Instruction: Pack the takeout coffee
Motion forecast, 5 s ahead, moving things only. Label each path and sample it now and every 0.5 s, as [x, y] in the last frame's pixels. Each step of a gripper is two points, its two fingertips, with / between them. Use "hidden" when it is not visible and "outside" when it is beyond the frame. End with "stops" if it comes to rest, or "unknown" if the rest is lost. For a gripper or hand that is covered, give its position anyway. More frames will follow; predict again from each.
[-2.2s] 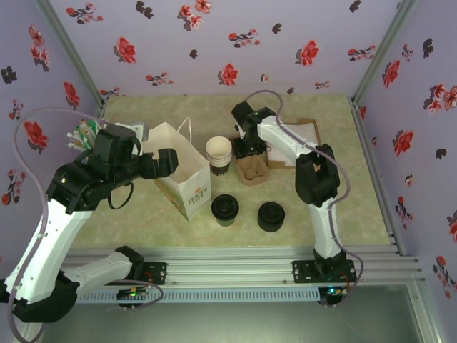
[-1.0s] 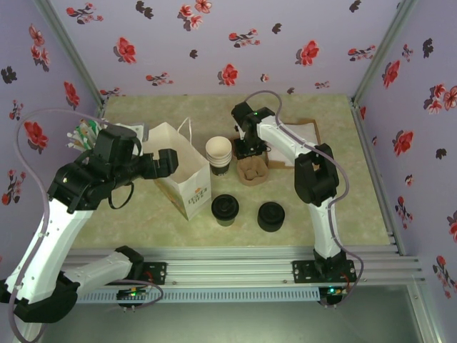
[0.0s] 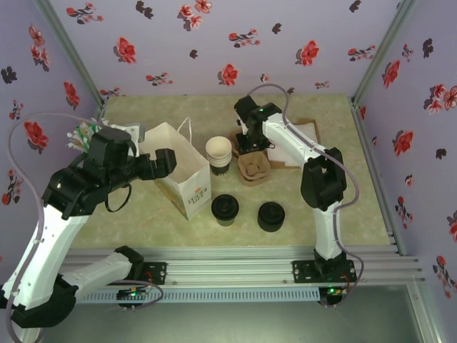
white paper bag: [176, 171] [176, 171] [176, 171] [176, 171] [176, 171] [176, 171] [176, 171] [176, 171] [176, 171] [179, 173] [183, 178]
brown pulp cup carrier: [249, 154] [252, 144] [250, 136] [228, 136] [201, 136] [183, 133] [173, 131] [172, 132] [172, 132] [173, 134] [174, 138]
robot's left gripper: [141, 158]/[171, 155] [122, 157]/[153, 152] [109, 179]/[140, 170] [107, 191]/[132, 180] [109, 187]/[128, 174] [106, 181]/[116, 169] [97, 142]/[107, 131] [120, 119]/[127, 113] [144, 128]/[150, 125] [158, 137]/[164, 134] [162, 140]/[168, 137]
robot's right gripper: [244, 152]/[252, 150] [249, 143]/[258, 141] [245, 133]/[255, 131] [226, 135]/[236, 131] [197, 138]/[207, 134] [179, 132]/[188, 129] [170, 131]/[178, 129] [170, 132]/[178, 130] [170, 132]/[178, 130] [170, 133]/[178, 131] [171, 138]/[179, 136]

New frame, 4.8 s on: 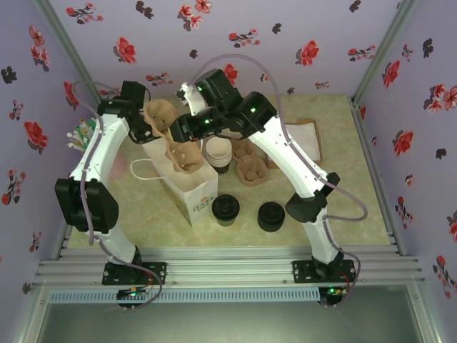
brown pulp cup carrier: [174, 136] [175, 141] [180, 147] [182, 154] [183, 158] [184, 162] [184, 165] [184, 168] [183, 169] stops
robot's left gripper: [163, 138]/[168, 136] [149, 136]/[158, 131] [132, 131]/[143, 123] [120, 141]/[131, 132] [120, 146]/[131, 137] [120, 147]/[132, 139] [122, 148]/[133, 140] [123, 151]/[134, 143] stops
robot's right gripper: [171, 136]/[179, 134] [172, 142]/[180, 140] [176, 148]/[184, 145] [176, 153]/[184, 150] [178, 156]/[186, 153] [180, 161]/[188, 157] [181, 164]/[189, 160] [180, 167]/[187, 162] [180, 171]/[188, 165] [180, 174]/[187, 169] [180, 176]/[188, 170]

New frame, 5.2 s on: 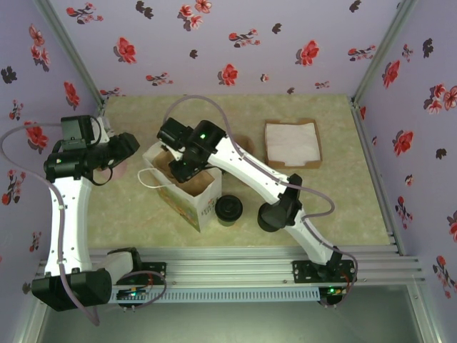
brown pulp cup carrier: [184, 172] [184, 174] [184, 177] [185, 179] [186, 182] [186, 183] [186, 184] stops
robot's left gripper: [125, 152]/[135, 144] [125, 152]/[135, 144] [125, 151]/[135, 143] [125, 153]/[136, 145] [125, 153]/[136, 145] [126, 153]/[136, 145] [125, 154]/[135, 145] [120, 153]/[135, 142] [106, 156]/[129, 141] [99, 168]/[124, 154] [102, 177]/[125, 164]
robot's right gripper: [181, 177]/[188, 172] [181, 182]/[188, 176] [183, 186]/[190, 180] [183, 189]/[190, 183] [184, 193]/[191, 187] [185, 194]/[192, 188] [184, 196]/[194, 187] [180, 195]/[194, 184] [171, 185]/[191, 171] [163, 170]/[185, 154] [167, 164]/[191, 148]

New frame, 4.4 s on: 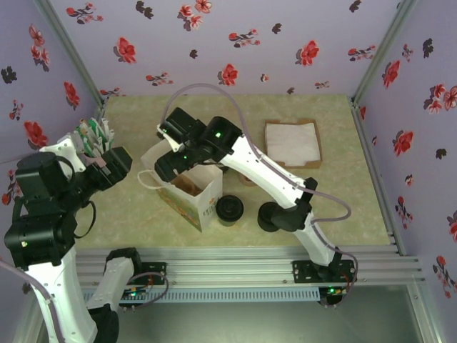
white paper bag: [184, 182] [184, 182] [184, 182] [184, 182] [184, 182] [181, 179] [179, 176] stops
robot's left gripper: [99, 166]/[124, 151] [101, 175]/[125, 162] [113, 183]/[124, 176] [128, 198]/[133, 194] [146, 192]/[149, 189] [148, 176]/[151, 174] [147, 169]/[150, 167] [140, 170]/[143, 165] [133, 178]/[141, 167] stops
robot's right gripper: [164, 172]/[186, 157] [166, 165]/[189, 149] [185, 159]/[210, 143] [231, 170]/[249, 162] [228, 184]/[239, 179] [217, 187]/[227, 183] [208, 186]/[219, 182] [211, 196]/[229, 187] [217, 206]/[241, 194] [218, 209]/[241, 197] [217, 210]/[238, 198]

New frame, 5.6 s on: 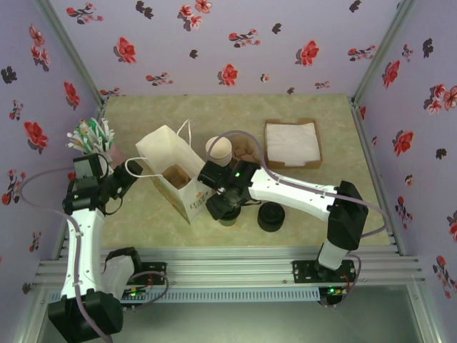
white paper bag: [176, 173] [176, 173] [175, 172] [175, 172] [175, 172] [175, 173] [176, 173] [176, 173] [178, 174] [184, 178] [187, 183]
brown pulp cup carrier: [179, 182] [179, 182] [179, 182] [179, 182] [179, 182] [180, 182] [180, 182] [180, 182] [182, 183] [186, 187] [190, 191]
green coffee cup with black lid: [227, 211] [227, 211] [227, 211] [228, 210] [228, 210] [230, 210] [233, 209] [238, 206] [243, 202] [246, 196] [244, 191]
robot's left gripper: [131, 180]/[139, 168] [131, 180]/[139, 168] [131, 180]/[139, 168] [131, 180]/[139, 168] [126, 182]/[136, 171] [107, 171]/[117, 159] [109, 140]/[117, 132] [136, 128]/[140, 125] [152, 144]/[155, 142] [163, 147]/[166, 145] [161, 149]/[166, 145]
robot's right gripper: [218, 211]/[237, 198] [218, 212]/[237, 199] [218, 211]/[237, 198] [219, 210]/[237, 198] [220, 210]/[236, 199] [221, 209]/[238, 198] [226, 208]/[244, 198] [230, 208]/[247, 197] [238, 204]/[257, 193] [247, 197]/[266, 186] [246, 192]/[265, 180]

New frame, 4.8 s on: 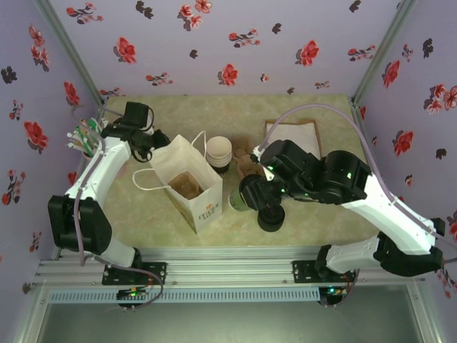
white paper bag: [187, 182] [188, 184] [188, 184] [188, 184] [189, 187] [190, 190] stops
green coffee cup with black lid: [247, 193] [239, 187] [226, 182] [209, 175] [202, 175] [203, 182] [205, 186] [206, 187] [206, 188] stops
robot's left gripper: [166, 149]/[169, 147] [141, 145]/[148, 140] [144, 160]/[150, 156] [149, 165]/[154, 161] [154, 169]/[159, 165] [162, 171]/[168, 167] [151, 165]/[157, 161] [134, 172]/[141, 165] [145, 187]/[151, 181] stops
robot's right gripper: [248, 195]/[267, 183] [241, 189]/[260, 177] [231, 183]/[249, 171] [211, 176]/[229, 163] [201, 175]/[219, 162] [201, 182]/[219, 169] [202, 185]/[219, 172] [199, 184]/[216, 171] [196, 183]/[212, 170] [196, 181]/[213, 167] [192, 183]/[208, 170]

